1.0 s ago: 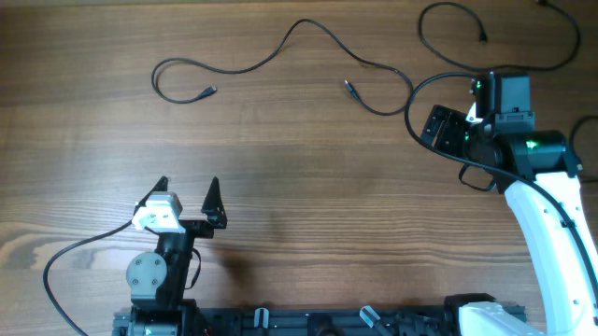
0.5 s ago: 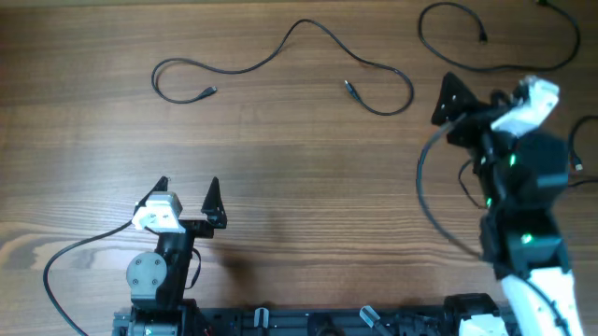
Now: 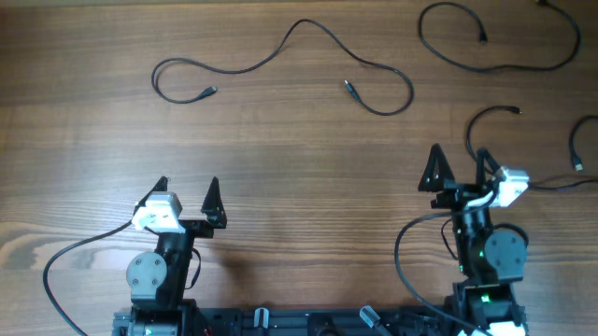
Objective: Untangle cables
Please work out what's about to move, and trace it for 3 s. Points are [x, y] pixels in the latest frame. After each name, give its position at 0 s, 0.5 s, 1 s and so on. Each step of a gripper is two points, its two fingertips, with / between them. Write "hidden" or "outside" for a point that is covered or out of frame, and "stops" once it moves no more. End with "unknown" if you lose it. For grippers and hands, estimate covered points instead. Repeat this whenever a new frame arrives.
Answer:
robot's right gripper: [435, 147]/[478, 150] [429, 171]/[477, 172] [434, 170]/[485, 170] stops

